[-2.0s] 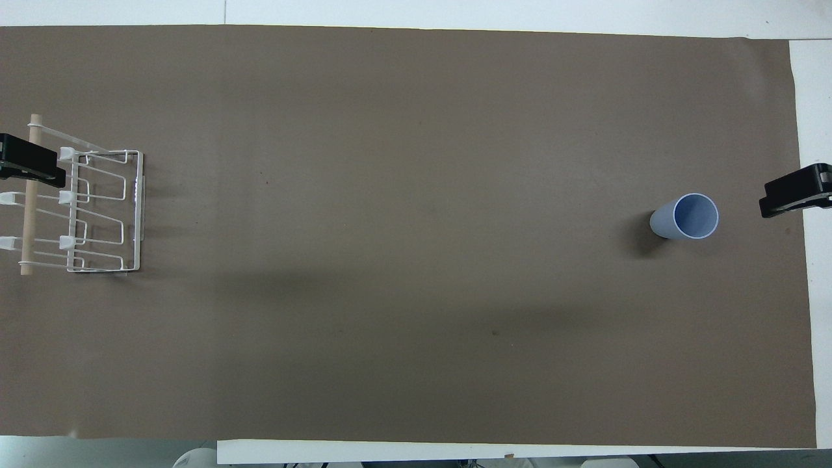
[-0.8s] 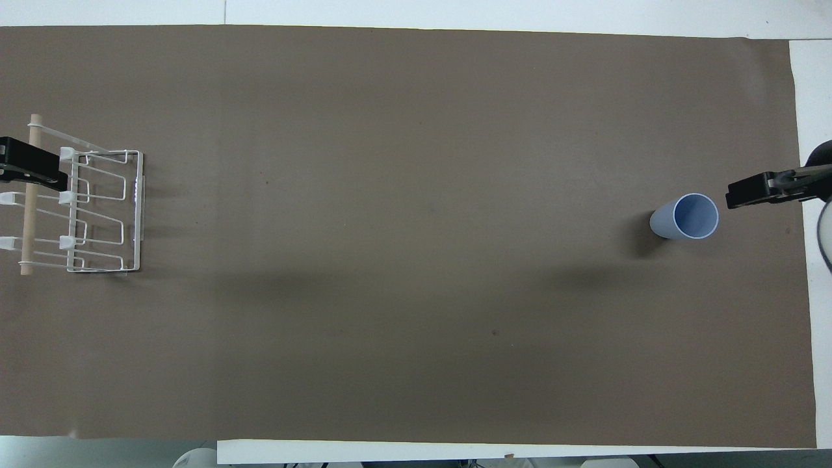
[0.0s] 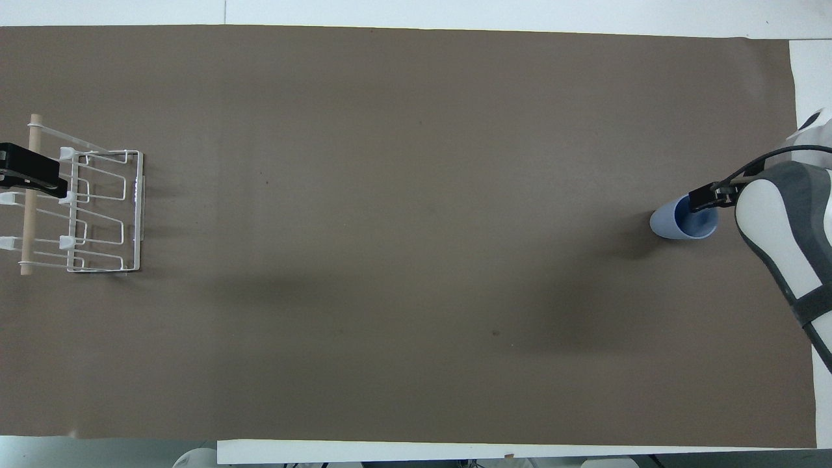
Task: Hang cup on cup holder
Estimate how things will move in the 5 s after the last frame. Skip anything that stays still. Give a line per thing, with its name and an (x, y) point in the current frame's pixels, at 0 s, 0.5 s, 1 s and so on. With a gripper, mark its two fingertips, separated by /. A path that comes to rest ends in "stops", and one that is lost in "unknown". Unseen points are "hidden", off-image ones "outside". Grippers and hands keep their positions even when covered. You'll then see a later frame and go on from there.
blue plastic cup: (685, 217) (685, 217) (685, 217) (687, 219) (673, 212) (586, 202) (466, 198) (387, 196) (366, 201) (359, 205) (359, 205)
robot's left gripper: (57, 188)/outside (57, 188)/outside (57, 188)/outside (55, 192)/outside (56, 191)/outside (109, 178)/(62, 233) (200, 164)/(183, 236) (237, 150)/(242, 223) (304, 165)/(308, 237) (331, 183)/(333, 250) (328, 180)/(333, 244)
robot's right gripper: (745, 201)/(694, 204) (739, 210)/(691, 213) (722, 214)/(695, 217) (708, 215)/(704, 216) (717, 213)/(714, 213) (607, 206)/(606, 206) (481, 209)/(479, 208) (407, 207)/(405, 206) (393, 212)/(391, 211) (384, 217)/(382, 216) (384, 217)/(382, 216)

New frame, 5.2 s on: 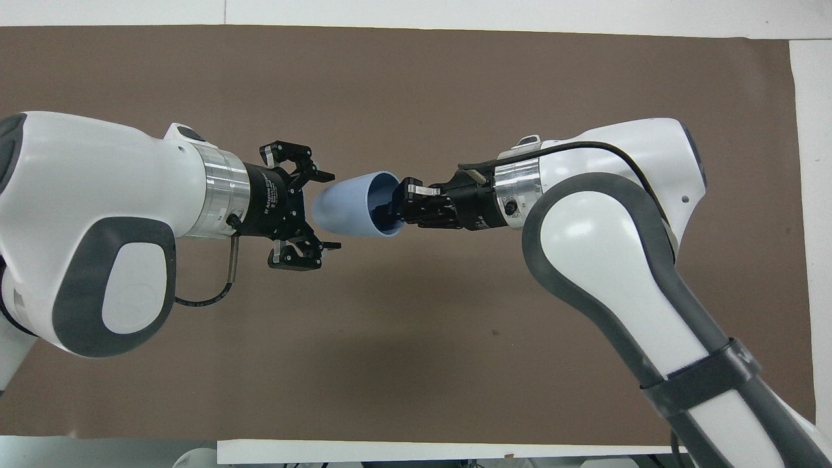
blue plastic cup: (359, 205) (359, 205) (361, 206) (363, 207) (342, 204) (250, 195) (186, 187) hidden (8, 114) (20, 115) (21, 118)
robot's left gripper: (328, 178)/(334, 241) (334, 179)/(340, 239) (342, 187)/(346, 232) (344, 187)/(347, 232) (339, 186)/(340, 231) (233, 175)/(232, 219) (136, 152)/(125, 193) (51, 116)/(31, 159) outside outside outside
robot's right gripper: (384, 217)/(382, 216) (384, 217)/(382, 216) (386, 216)/(384, 216) (389, 220)/(377, 214) (419, 224)/(380, 204) (536, 212)/(494, 200) (665, 217)/(610, 214) (788, 217)/(711, 216) outside/(772, 219) outside/(767, 221) outside/(762, 230)

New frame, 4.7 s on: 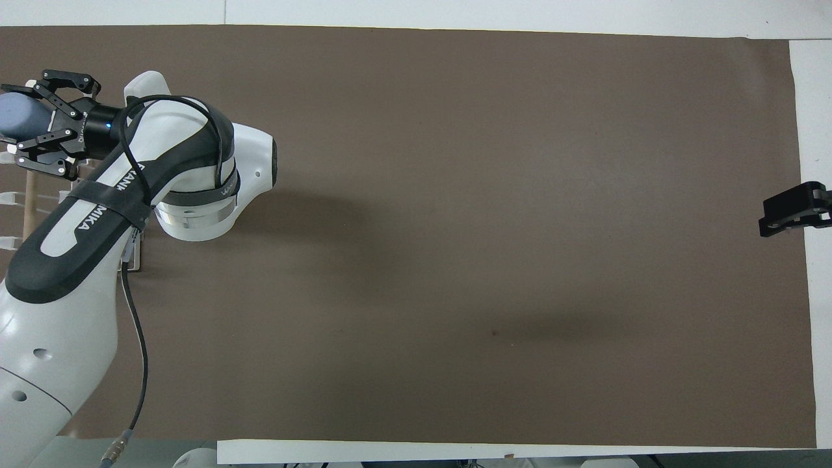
blue plastic cup: (22, 116) (20, 119) (30, 124) (56, 135) (85, 156) (90, 165) hidden (91, 166) stops
robot's left gripper: outside outside (6, 98)/outside (30, 106)/(19, 147) (38, 110)/(26, 164) (43, 101)/(33, 158) (29, 92)/(9, 150) (21, 139)/outside (63, 168)/outside (80, 203)/(7, 210) (101, 196)/(29, 194)

